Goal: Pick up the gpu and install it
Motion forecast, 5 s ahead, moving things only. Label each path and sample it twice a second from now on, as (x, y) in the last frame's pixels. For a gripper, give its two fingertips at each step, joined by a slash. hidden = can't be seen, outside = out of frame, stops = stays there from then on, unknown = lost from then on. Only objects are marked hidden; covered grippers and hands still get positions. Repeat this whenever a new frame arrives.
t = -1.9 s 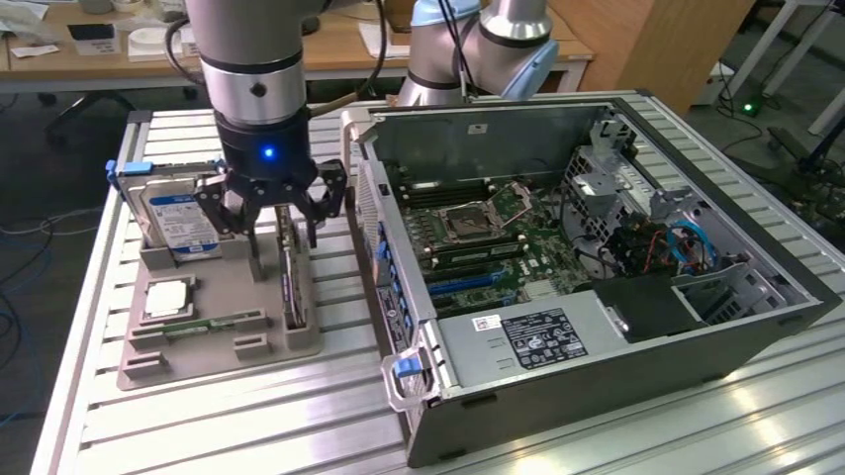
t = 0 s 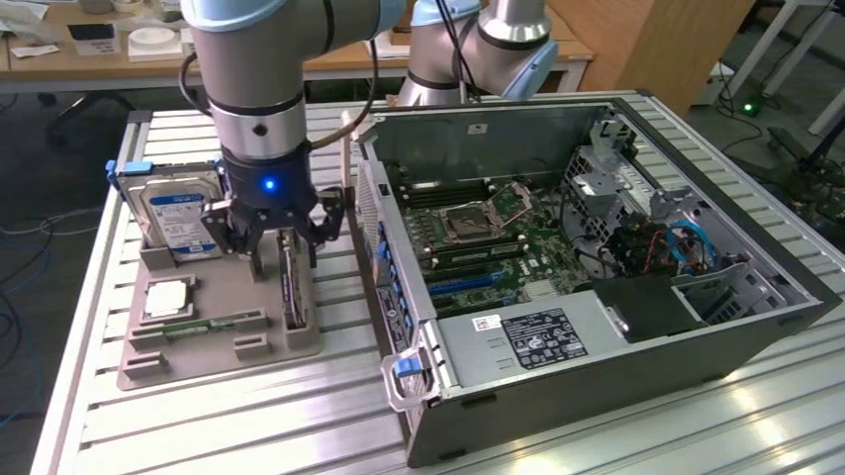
gripper: (311, 263)/(261, 269) (312, 267)/(263, 274) (312, 272)/(264, 278) (313, 276)/(265, 283) (312, 276)/(265, 283) (310, 277)/(268, 283) (305, 279)/(274, 283) stops

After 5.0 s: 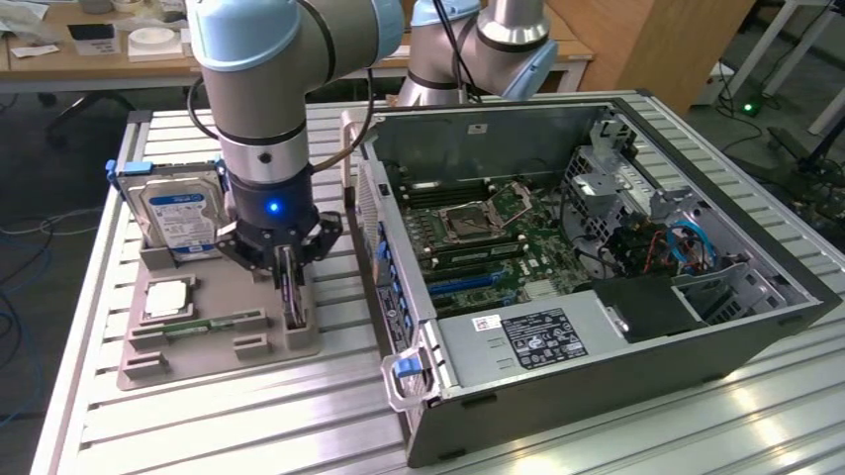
graphics card: (291, 273) (289, 273) (289, 273) (289, 273) (288, 268) (286, 259) (283, 247) (280, 232) (277, 217) (273, 200) (270, 184)
gripper: (301, 280)/(278, 283) (297, 281)/(282, 283) (297, 281)/(282, 283) (297, 281)/(282, 283) (297, 279)/(282, 281) (295, 268)/(279, 270) (293, 256)/(277, 258) (291, 243)/(274, 245) (288, 229)/(271, 231) (286, 214)/(268, 216) (284, 198)/(265, 200)

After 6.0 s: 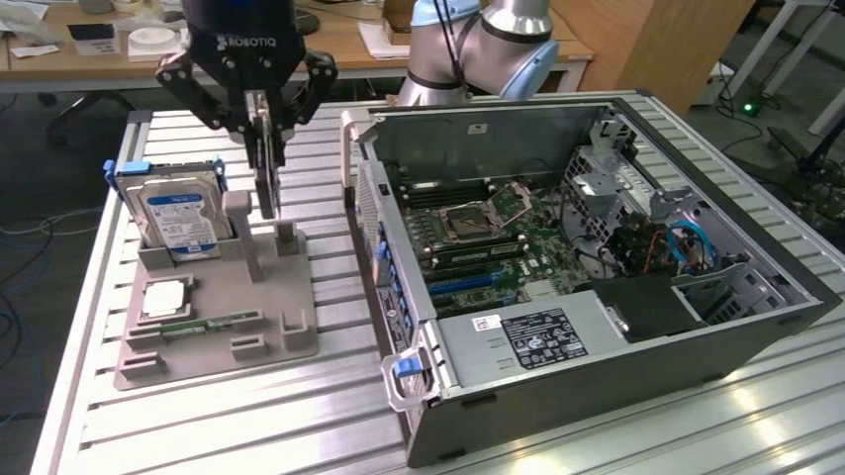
graphics card: (264, 150) (269, 150) (274, 149) (280, 148) (287, 148) (303, 146) (321, 145) (343, 144) (364, 144) (374, 143) (384, 143)
gripper: (278, 164)/(258, 165) (279, 161)/(259, 162) (287, 160)/(267, 162) (291, 160)/(271, 162) (297, 160)/(278, 161) (311, 159)/(292, 160) (326, 159)/(307, 160) (342, 158)/(324, 159) (367, 156)/(349, 157) (376, 156)/(358, 157) (385, 157)/(367, 158)

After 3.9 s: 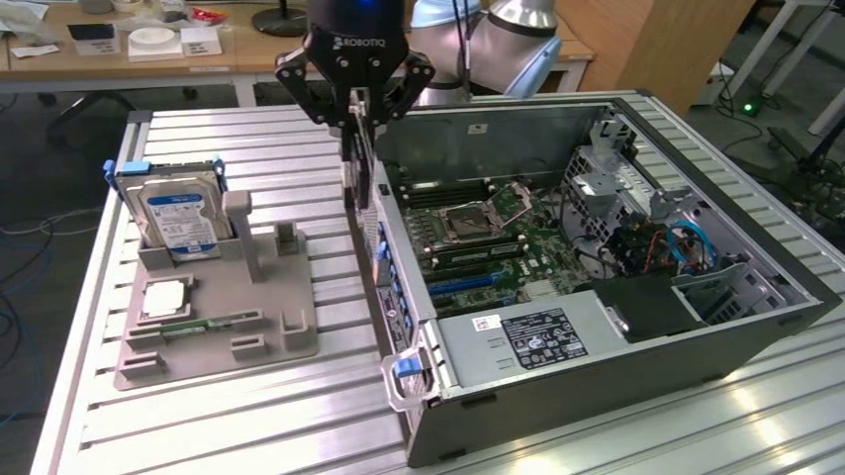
graphics card: (362, 144) (372, 143) (382, 143) (396, 142) (412, 142) (429, 142) (446, 141) (464, 140) (481, 140) (495, 139) (511, 138)
gripper: (364, 156)/(345, 157) (374, 156)/(356, 157) (383, 157)/(366, 158) (393, 157)/(375, 158) (405, 156)/(388, 157) (422, 155)/(406, 156) (443, 154)/(427, 155) (463, 153)/(447, 153) (474, 154)/(459, 155) (488, 154)/(473, 155) (506, 153)/(492, 154)

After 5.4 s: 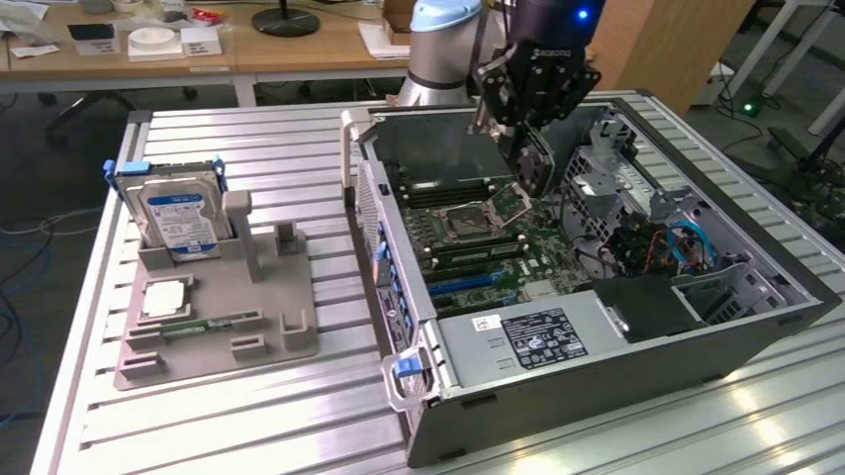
graphics card: (526, 137) (540, 137) (546, 137) (547, 137) (547, 137) (547, 137) (546, 137) stops
gripper: (521, 152)/(507, 153) (538, 152)/(524, 153) (547, 151)/(533, 152) stops

